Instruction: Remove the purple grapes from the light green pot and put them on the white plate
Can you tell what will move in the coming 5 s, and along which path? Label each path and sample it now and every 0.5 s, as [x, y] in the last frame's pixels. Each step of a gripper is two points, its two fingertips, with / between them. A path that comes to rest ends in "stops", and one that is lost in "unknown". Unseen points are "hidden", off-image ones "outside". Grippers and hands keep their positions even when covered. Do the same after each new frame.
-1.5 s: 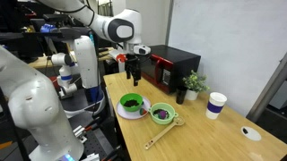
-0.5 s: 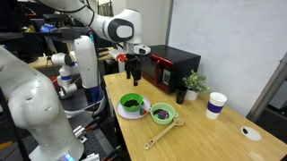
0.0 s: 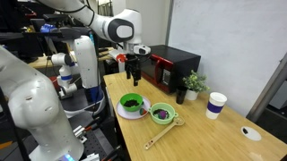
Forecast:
gripper: [136, 85]/[129, 79] [140, 85]/[133, 78] [158, 83]/[148, 76] [172, 91]/[161, 84] [173, 102]/[161, 95] [170, 107]/[159, 101] [169, 108]/[158, 102] [169, 109]/[158, 103] [171, 114]/[159, 107] [170, 117]/[159, 111] [169, 117]/[159, 112]

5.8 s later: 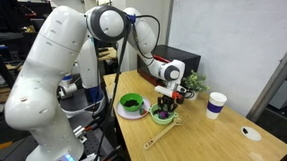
purple toy grapes: [162, 115] [158, 109] [154, 102] [150, 97] [148, 96] [148, 97] [150, 97] [150, 101] [148, 102] [147, 103] [146, 104]
gripper: [167, 116]/[161, 114] [165, 112]/[159, 110] [158, 103]/[153, 101] [153, 96]/[148, 94] [151, 95]/[146, 93] [152, 97]/[147, 95] [154, 97]/[150, 95] [154, 101]/[149, 99] [152, 102]/[147, 100] [150, 103]/[145, 101] [152, 103]/[143, 100]

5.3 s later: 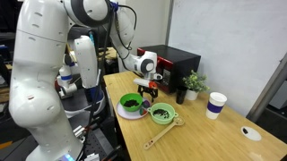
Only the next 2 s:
gripper: [152, 102]/[142, 99] [152, 98]/[142, 95] [150, 90]/[139, 87] [147, 84]/[138, 78] [147, 84]/[138, 77]

